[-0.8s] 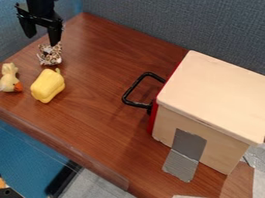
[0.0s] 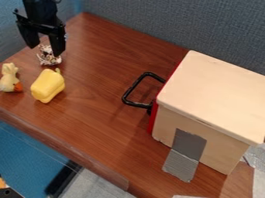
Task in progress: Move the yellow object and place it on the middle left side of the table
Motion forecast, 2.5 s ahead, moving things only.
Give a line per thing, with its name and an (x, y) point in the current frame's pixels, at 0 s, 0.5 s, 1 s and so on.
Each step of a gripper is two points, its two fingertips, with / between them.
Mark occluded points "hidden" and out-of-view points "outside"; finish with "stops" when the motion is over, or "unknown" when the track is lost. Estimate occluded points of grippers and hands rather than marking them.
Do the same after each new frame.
yellow bell pepper: (48, 86) (49, 85) (51, 85) (63, 70) (84, 63) (89, 65)
black robot gripper: (33, 48)/(56, 56) (35, 61)/(57, 71) (37, 74)/(57, 87) (49, 67)/(70, 78) (70, 60)/(90, 71) (74, 68)/(95, 79)

